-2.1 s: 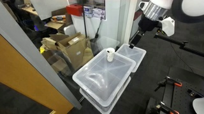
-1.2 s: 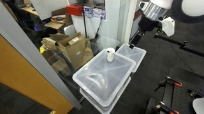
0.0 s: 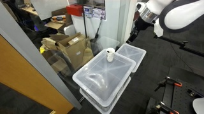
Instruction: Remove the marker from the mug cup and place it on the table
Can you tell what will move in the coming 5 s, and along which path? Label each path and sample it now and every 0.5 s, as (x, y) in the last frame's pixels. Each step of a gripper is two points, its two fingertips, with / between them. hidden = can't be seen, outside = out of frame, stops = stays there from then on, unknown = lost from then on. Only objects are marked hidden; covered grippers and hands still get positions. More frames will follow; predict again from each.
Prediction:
gripper: (131, 34)/(127, 42) (129, 30)/(127, 39) (127, 30)/(126, 38) (124, 33)/(125, 40) (122, 38)/(123, 44) (120, 40)/(122, 47) (120, 40)/(121, 46) (120, 41)/(121, 47) (119, 42)/(120, 48) (118, 43)/(119, 49) (115, 45)/(117, 49)

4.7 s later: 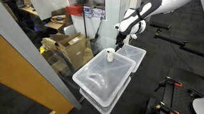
gripper: (117, 44)/(118, 49) (114, 45)/(116, 49) (113, 47)/(115, 50) (112, 47)/(113, 50) (111, 48)/(112, 51) (110, 49)/(111, 51) (109, 50)/(110, 52) stops

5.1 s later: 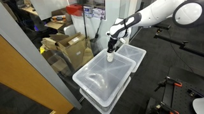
black-capped marker: (109, 56) (109, 56) (109, 56) (109, 56) (109, 55) (110, 53) (110, 51) (110, 49) (109, 48) (106, 49) (105, 53)
gripper: (109, 51)/(110, 53) (108, 51)/(109, 53) (108, 52)/(109, 53) (108, 52)/(109, 53) (108, 51)/(109, 52) (108, 48)/(109, 49) (109, 46)/(109, 47) (110, 44)/(110, 45) (109, 43)/(110, 45) (107, 44)/(108, 46) (104, 48)/(105, 49)

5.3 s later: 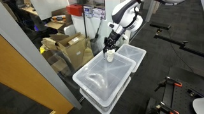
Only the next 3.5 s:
black-capped marker: (104, 55) (103, 59) (101, 63) (98, 65) (96, 66) (95, 68) (95, 72) (95, 75)
gripper: (104, 50)/(105, 52) (104, 55)/(105, 56) (101, 59)/(102, 60) (97, 60)/(97, 61) (93, 60)/(93, 61) (93, 61)/(93, 63) (94, 63)/(93, 64) (94, 61)/(92, 65)

